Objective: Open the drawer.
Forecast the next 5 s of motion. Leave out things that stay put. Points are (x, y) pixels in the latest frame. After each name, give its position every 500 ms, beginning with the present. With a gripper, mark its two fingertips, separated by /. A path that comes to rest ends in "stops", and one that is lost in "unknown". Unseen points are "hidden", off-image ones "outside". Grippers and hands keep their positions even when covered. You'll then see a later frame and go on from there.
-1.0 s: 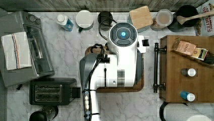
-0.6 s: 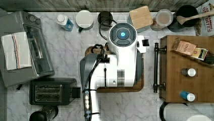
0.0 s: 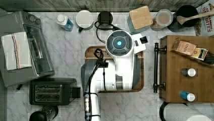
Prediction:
wooden drawer with black handle: (185, 68) (185, 68) (185, 68) (185, 68) (185, 68) (185, 68) (185, 68) (185, 68) (185, 68) (183, 68) (174, 68)
gripper: (130, 56)/(115, 49) (138, 55)/(122, 54) (158, 51)/(142, 50) (171, 59)/(155, 56) (166, 58)/(150, 56) (164, 64)/(149, 64) (164, 64)/(150, 62) (160, 64)/(146, 62) (158, 66)/(145, 64) (157, 67)/(143, 66) (148, 66)/(135, 65)

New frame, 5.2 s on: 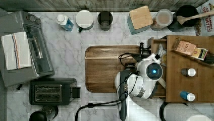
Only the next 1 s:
wooden drawer with black handle: (170, 68) (157, 68) (150, 68)
gripper: (143, 66)/(130, 65) (128, 66)/(115, 64) (124, 66)/(111, 64)

